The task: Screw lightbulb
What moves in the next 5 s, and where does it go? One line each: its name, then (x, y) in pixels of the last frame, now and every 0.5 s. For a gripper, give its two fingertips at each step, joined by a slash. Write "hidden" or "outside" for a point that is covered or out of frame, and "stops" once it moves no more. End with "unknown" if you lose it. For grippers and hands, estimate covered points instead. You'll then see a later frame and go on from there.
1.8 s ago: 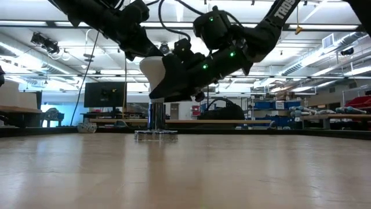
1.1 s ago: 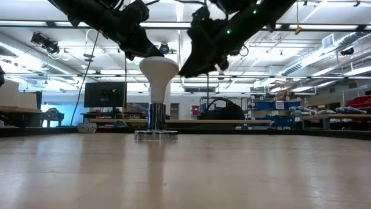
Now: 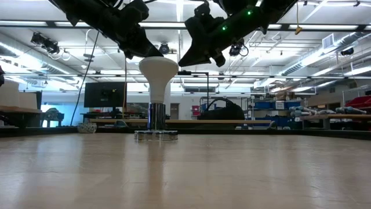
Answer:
robot's right gripper: (180, 65)/(180, 65) (176, 71)/(176, 71) (177, 57)/(177, 57) (177, 64)/(178, 64) (172, 49)/(173, 49) (174, 63)/(174, 63) (173, 68)/(173, 68) (174, 51)/(174, 51) (172, 69)/(172, 69) (171, 69)/(171, 69) (171, 58)/(171, 59)

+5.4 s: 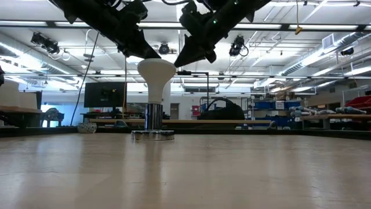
robot's right gripper: (175, 64)/(175, 64) (172, 66)/(172, 66) (173, 62)/(173, 62) (172, 69)/(172, 69) (173, 62)/(173, 63) (175, 64)/(175, 64) (174, 69)/(174, 69) (169, 57)/(169, 57) (175, 68)/(175, 68) (173, 69)/(173, 70) (167, 57)/(168, 58)

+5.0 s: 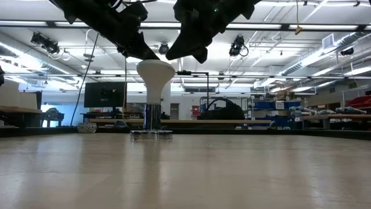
robot's right gripper: (167, 57)/(168, 58) (173, 66)/(173, 66) (170, 70)/(170, 71) (172, 69)/(172, 69) (172, 65)/(172, 66) (171, 70)/(171, 70) (167, 63)/(167, 64) (171, 67)/(171, 67) (170, 69)/(170, 69) (170, 69)/(170, 69) (166, 61)/(166, 62)

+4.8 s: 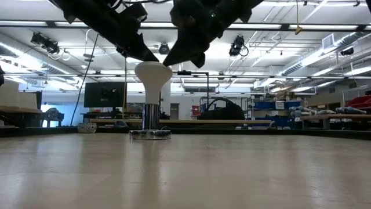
robot's right gripper: (165, 63)/(165, 64) (171, 65)/(171, 65) (168, 63)/(169, 64) (170, 47)/(170, 47) (170, 55)/(170, 55) (168, 68)/(169, 69) (169, 68)/(169, 69) (171, 64)/(171, 64) (169, 69)/(170, 69) (170, 67)/(170, 67) (168, 63)/(169, 63)

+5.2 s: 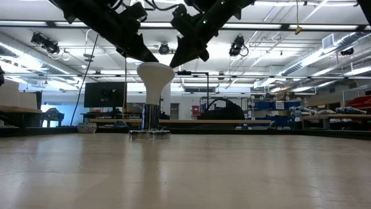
robot's right gripper: (170, 66)/(171, 66) (170, 74)/(170, 74) (171, 68)/(171, 68) (171, 68)/(172, 68) (171, 74)/(171, 74) (169, 67)/(169, 68) (171, 65)/(171, 65) (170, 69)/(170, 69) (169, 70)/(170, 71) (164, 62)/(164, 62) (169, 69)/(169, 69)

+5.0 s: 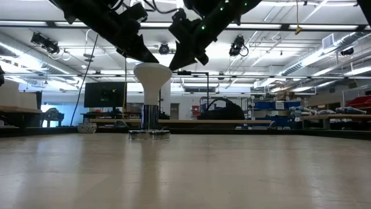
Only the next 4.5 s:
white lightbulb: (152, 84) (152, 84) (151, 85) (151, 85) (151, 85) (150, 85) (145, 85) stops
robot's left gripper: (156, 76)/(156, 76) (156, 76)/(156, 76) (155, 77)/(155, 77) (156, 77)/(156, 77) (156, 77)/(156, 77) (156, 76)/(156, 76) (150, 69)/(150, 69) (151, 63)/(151, 63) (143, 72)/(143, 72) (141, 76)/(141, 76)
robot's right gripper: (169, 69)/(169, 69) (167, 74)/(167, 74) (164, 62)/(164, 62) (167, 65)/(167, 65) (165, 69)/(165, 69) (161, 63)/(161, 64) (163, 60)/(163, 60) (164, 60)/(164, 60) (165, 62)/(166, 63) (159, 69)/(159, 69)

